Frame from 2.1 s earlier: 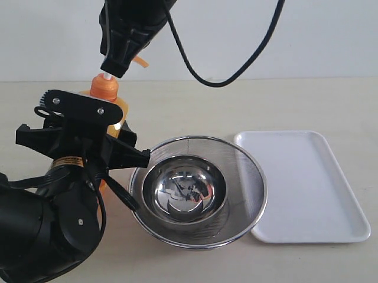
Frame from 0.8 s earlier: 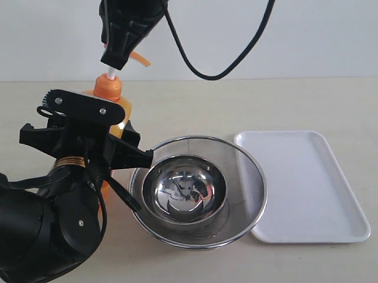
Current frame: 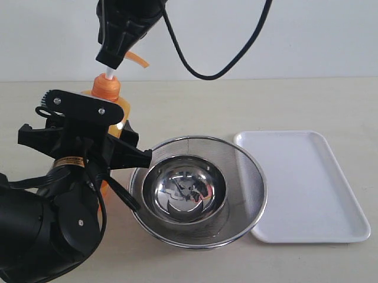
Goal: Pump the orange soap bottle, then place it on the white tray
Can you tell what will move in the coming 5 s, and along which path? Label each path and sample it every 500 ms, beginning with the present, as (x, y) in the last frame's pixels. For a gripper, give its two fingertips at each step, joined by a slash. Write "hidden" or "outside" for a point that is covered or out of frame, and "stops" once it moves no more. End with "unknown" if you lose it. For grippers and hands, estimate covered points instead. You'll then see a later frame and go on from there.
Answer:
robot's right gripper: (105, 46)/(105, 46) (106, 49)/(106, 49) (105, 53)/(105, 52) (105, 52)/(105, 52) (105, 52)/(105, 52) (105, 53)/(105, 53) (131, 2)/(131, 2) (201, 38)/(201, 38) (237, 147)/(237, 147) (227, 184)/(227, 184) (235, 181)/(235, 181)

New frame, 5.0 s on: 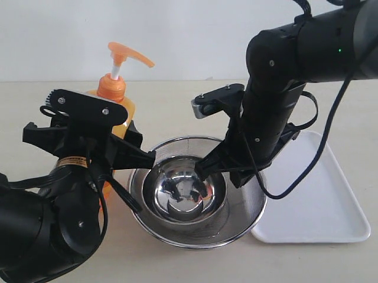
robot's right gripper: (235, 181)/(235, 181) (234, 186)/(234, 186) (227, 184)/(227, 184) (219, 174)/(219, 174) (229, 122)/(229, 122) (191, 31)/(191, 31) (142, 11)/(142, 11) (111, 30)/(111, 30) (123, 40)/(123, 40) (123, 45)/(123, 45) (124, 48)/(124, 48)

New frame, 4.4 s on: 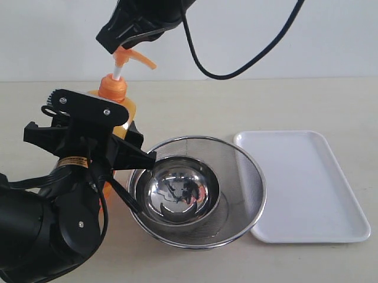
robot's right gripper: (123, 43)/(123, 43) (124, 48)/(124, 48) (124, 49)/(124, 49) (114, 53)/(114, 53) (114, 54)/(114, 54) (114, 54)/(114, 54) (114, 54)/(114, 54) (114, 54)/(114, 54) (114, 54)/(114, 54) (114, 54)/(114, 54) (119, 40)/(119, 40)

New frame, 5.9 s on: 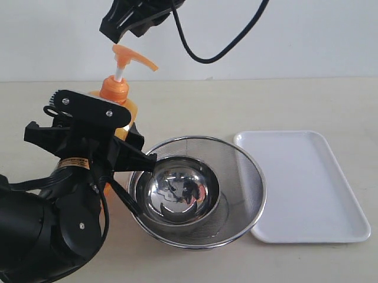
robot's right gripper: (135, 28)/(135, 28) (139, 34)/(139, 33) (139, 37)/(139, 37) (134, 43)/(134, 43) (129, 47)/(129, 47) (129, 47)/(129, 47) (130, 48)/(130, 48) (128, 50)/(128, 50) (125, 52)/(125, 52) (130, 57)/(130, 57) (130, 57)/(130, 57)

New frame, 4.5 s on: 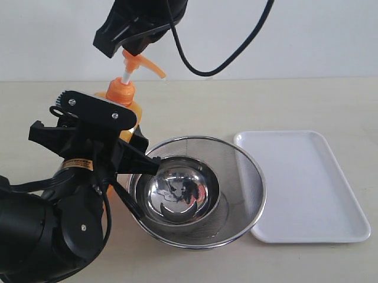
orange soap pump bottle: (105, 151) (105, 151) (105, 151) (106, 150) (106, 150) (106, 150) (106, 150) (102, 149) (98, 147) (96, 137) (94, 128)
robot's left gripper: (91, 115)/(134, 128) (91, 115)/(134, 128) (91, 115)/(134, 128) (91, 115)/(134, 128) (93, 115)/(136, 128) (93, 115)/(136, 128) (93, 115)/(136, 128) (93, 115)/(136, 128) (71, 118)/(117, 125) (57, 104)/(106, 100) (59, 109)/(106, 105)
robot's right gripper: (130, 57)/(130, 57) (130, 57)/(130, 57) (129, 57)/(130, 57) (131, 55)/(131, 55) outside outside outside outside (373, 7)/(373, 7) (365, 36)/(365, 36) (370, 74)/(370, 74)

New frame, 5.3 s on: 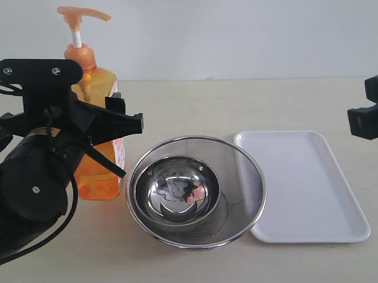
orange soap pump bottle: (93, 122) (96, 120) (96, 93) (103, 67) (138, 61) (148, 62) (154, 65) (161, 66) (184, 64) (231, 61) (281, 52)
robot's left gripper: (69, 98)/(116, 98) (73, 94)/(120, 96) (70, 57)/(120, 58) (77, 31)/(130, 36) (119, 14)/(170, 19) (130, 18)/(181, 27) (143, 23)/(193, 37) (143, 23)/(193, 37) (165, 9)/(216, 21) (219, 15)/(268, 28) (273, 10)/(323, 24)
robot's right gripper: (372, 83)/(372, 83) (372, 83)/(372, 83) (371, 84)/(372, 84) (371, 84)/(372, 84) outside outside outside outside outside outside outside

